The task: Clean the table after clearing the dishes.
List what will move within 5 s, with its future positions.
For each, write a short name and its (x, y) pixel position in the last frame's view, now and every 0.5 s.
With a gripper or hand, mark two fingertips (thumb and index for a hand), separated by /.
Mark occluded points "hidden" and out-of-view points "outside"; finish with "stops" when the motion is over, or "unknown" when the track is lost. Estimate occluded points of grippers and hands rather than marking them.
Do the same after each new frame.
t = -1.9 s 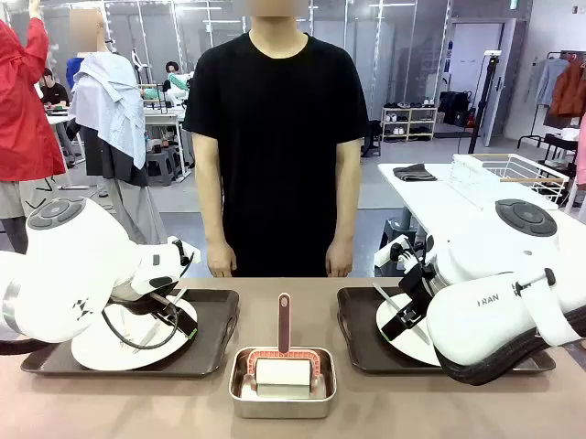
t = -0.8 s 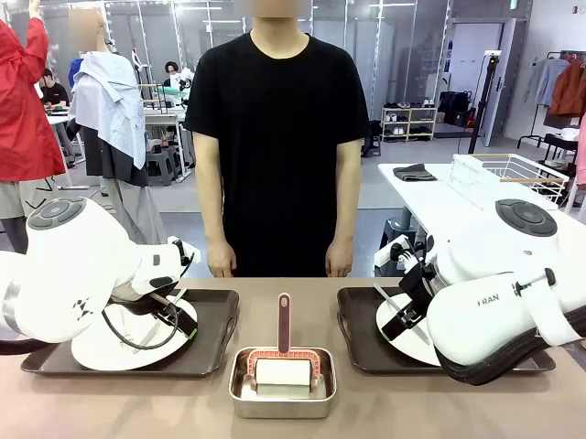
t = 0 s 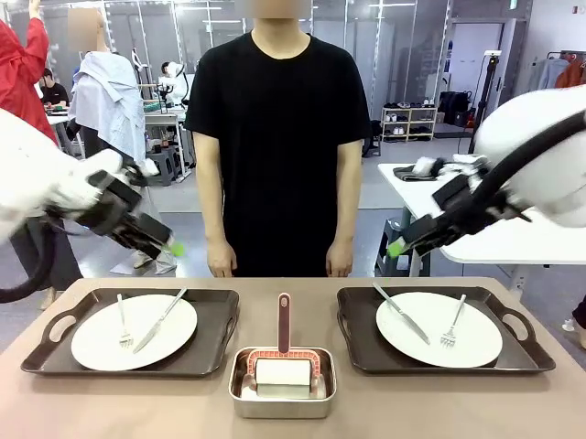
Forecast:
dark brown tray: (439, 330) (439, 330) (439, 330) (439, 330) (439, 330) (439, 330) (439, 329) (436, 310) (437, 246) (426, 203) (425, 195)
white plate: (439, 329) (439, 329) (439, 329) (439, 329) (439, 329) (439, 329) (438, 328) (435, 307) (438, 241) (424, 199) (422, 192)
silver table knife: (402, 314) (402, 314) (402, 314) (402, 314) (402, 314) (402, 314) (401, 313) (400, 297) (413, 244) (413, 204) (414, 197)
silver fork: (453, 322) (453, 322) (453, 322) (453, 322) (453, 322) (453, 322) (452, 320) (446, 299) (438, 235) (422, 195) (419, 189)
hand on the left: (235, 269)/(229, 278) (236, 269)/(229, 278) (236, 270)/(229, 278) (242, 269)/(236, 278) (266, 269)/(260, 278) (303, 279)/(298, 292) (335, 291)/(330, 307) (349, 293)/(342, 303) (387, 255)/(382, 264) (410, 216)/(403, 225) (427, 206)/(420, 215)
hand on the right: (328, 270)/(334, 278) (329, 271)/(335, 278) (329, 271)/(336, 278) (337, 272)/(343, 278) (357, 272)/(364, 278) (420, 279)/(431, 284) (475, 286)/(490, 288) (453, 268)/(467, 270) (411, 216)/(419, 220) (384, 182)/(391, 186) outside
robot's left gripper: (179, 253)/(158, 253) (92, 224)/(88, 247) outside outside stops
robot's right gripper: (418, 252)/(394, 251) (496, 248)/(488, 221) outside outside outside outside outside outside outside outside outside

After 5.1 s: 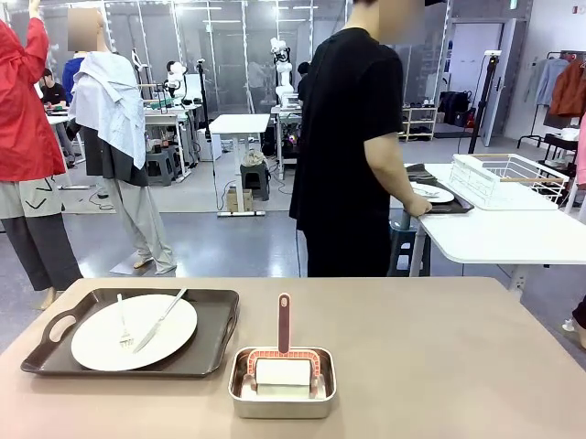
silver table knife: (415, 197) (428, 195) hidden hidden hidden hidden hidden hidden hidden hidden hidden
dark grey cloth: (414, 173) (414, 173) hidden hidden hidden hidden hidden hidden (445, 101) (438, 105) hidden
hand on the left: (430, 206)/(423, 214) (437, 203)/(430, 211) outside outside outside (439, 172)/(432, 182) outside outside outside outside outside
robot's right gripper: outside (465, 222)/(446, 213) (393, 251)/(375, 259) (397, 249)/(379, 257) (383, 239)/(370, 253) (309, 243)/(309, 260) (286, 283)/(288, 298) (286, 307)/(283, 322) (287, 315)/(284, 331) (286, 324)/(284, 335) (285, 330)/(285, 334)

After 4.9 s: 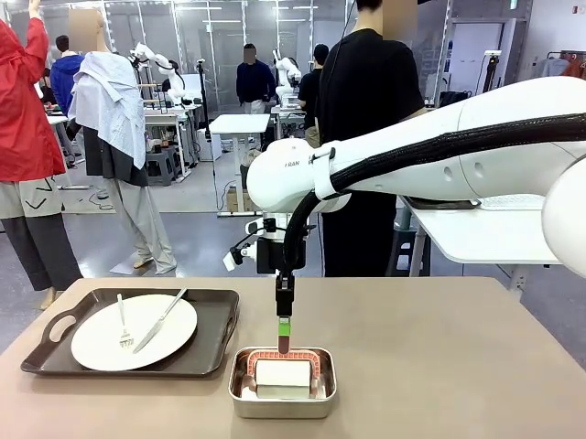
pink lint roller: (284, 349) (284, 348) (286, 327) (341, 271) (366, 273) (369, 282) (365, 297) (361, 312) (362, 325) (415, 323) (442, 321)
silver fork: hidden hidden (428, 187) hidden hidden hidden hidden hidden (463, 138) (471, 158) hidden
dark grey cloth: hidden hidden hidden (422, 144) hidden hidden hidden hidden hidden (411, 150) (415, 151)
hand on the left: outside outside (424, 185)/(418, 190) (437, 159)/(430, 169) outside outside outside outside (462, 140)/(461, 149) (475, 149)/(472, 160) (459, 170)/(459, 180)
robot's right gripper: (285, 329)/(285, 334) (285, 329)/(284, 333) (290, 305)/(288, 308) (354, 250)/(347, 251) (384, 257)/(376, 256) (387, 265)/(379, 263) (378, 289)/(370, 284) (372, 310)/(365, 304) (381, 313)/(374, 308) (430, 311)/(423, 306) (477, 305)/(468, 302)

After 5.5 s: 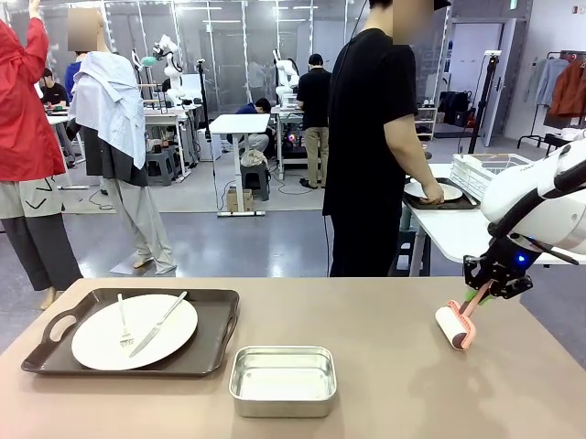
pink lint roller: (461, 319) (461, 319) (465, 317) (514, 321) (535, 299) (534, 278) (537, 277) (537, 277) (516, 259) (472, 228) (310, 253)
white plate: (432, 190) (424, 182) (422, 172) (434, 158) (446, 154) (445, 150) (446, 145) (498, 125) (520, 137) hidden hidden
dark grey cloth: (420, 153) (428, 161) (439, 168) (447, 143) (438, 140) (440, 134) (427, 134) (434, 123) (430, 127) (422, 135) hidden
hand on the left: (438, 195)/(441, 201) (433, 177)/(434, 184) (430, 162)/(427, 170) (434, 152)/(430, 162) (445, 149)/(441, 160) (446, 148)/(439, 158) (447, 142)/(440, 152) (485, 128)/(477, 139) (515, 127)/(509, 137) outside (540, 134)/(537, 141)
hand on the right: (422, 145)/(426, 149) outside outside (434, 137)/(445, 134) outside (427, 133)/(439, 128) outside outside outside outside outside
robot's right gripper: (477, 305)/(468, 302) (477, 305)/(468, 302) (483, 298)/(473, 295) (536, 297)/(526, 296) (546, 282)/(535, 281) (553, 252)/(542, 251) (555, 255)/(544, 254) (555, 255)/(544, 253) (555, 255)/(544, 253) (483, 208)/(474, 210) (320, 230)/(315, 237)

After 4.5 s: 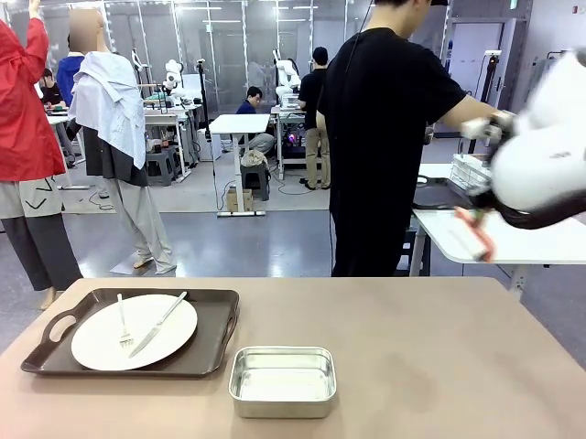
pink lint roller: (472, 228) (310, 253) (285, 292) (282, 297) (270, 338) (272, 349) (274, 356) stops
hand on the left: outside (540, 134)/(537, 141) outside outside outside outside outside outside outside (246, 245)/(241, 255) (243, 258)/(239, 267)
robot's right gripper: (483, 208)/(474, 210) (320, 230)/(315, 237) (289, 272)/(286, 280) (286, 277)/(283, 286) (272, 318)/(271, 327) (273, 329)/(271, 336) (276, 343)/(274, 350) (281, 331)/(275, 353) (286, 310)/(278, 336) (291, 302)/(281, 332) (291, 301)/(281, 330)

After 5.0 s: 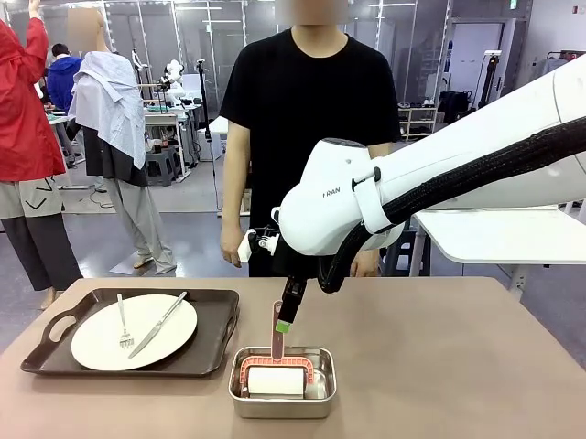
dark brown tray: (136, 333) (136, 333) (136, 333) (136, 333) (136, 333) (136, 333) (139, 331) (155, 321) (216, 291) (307, 248) (397, 204)
white plate: (135, 332) (135, 332) (135, 332) (135, 332) (135, 332) (135, 332) (138, 330) (152, 320) (213, 290) (303, 246) (394, 202)
silver table knife: (157, 326) (157, 326) (157, 326) (157, 326) (157, 326) (157, 326) (160, 324) (170, 317) (225, 289) (309, 246) (394, 203)
silver fork: (124, 322) (124, 322) (124, 322) (124, 322) (124, 322) (124, 322) (126, 320) (139, 312) (200, 283) (293, 241) (386, 199)
hand on the left: (243, 258)/(239, 267) (236, 265)/(232, 274) (225, 271)/(220, 278) (214, 272)/(207, 279) (213, 272)/(207, 279) (162, 270)/(151, 277) (112, 270)/(97, 277) (118, 278)/(103, 284) (182, 265)/(170, 271) (286, 238)/(275, 245) (391, 211)/(381, 220)
hand on the right: (353, 273)/(360, 279) (353, 270)/(359, 277) (323, 272)/(329, 279) (319, 273)/(325, 280) (316, 273)/(322, 280) (280, 275)/(287, 285) (246, 277)/(253, 290) (247, 280)/(256, 293) outside outside outside
robot's left gripper: outside outside outside outside outside outside outside outside outside outside (62, 179)/(49, 202)
robot's right gripper: (291, 301)/(281, 330) (291, 301)/(281, 330) (307, 267)/(292, 282) (398, 250)/(397, 230) (543, 277)/(547, 243) outside outside stops

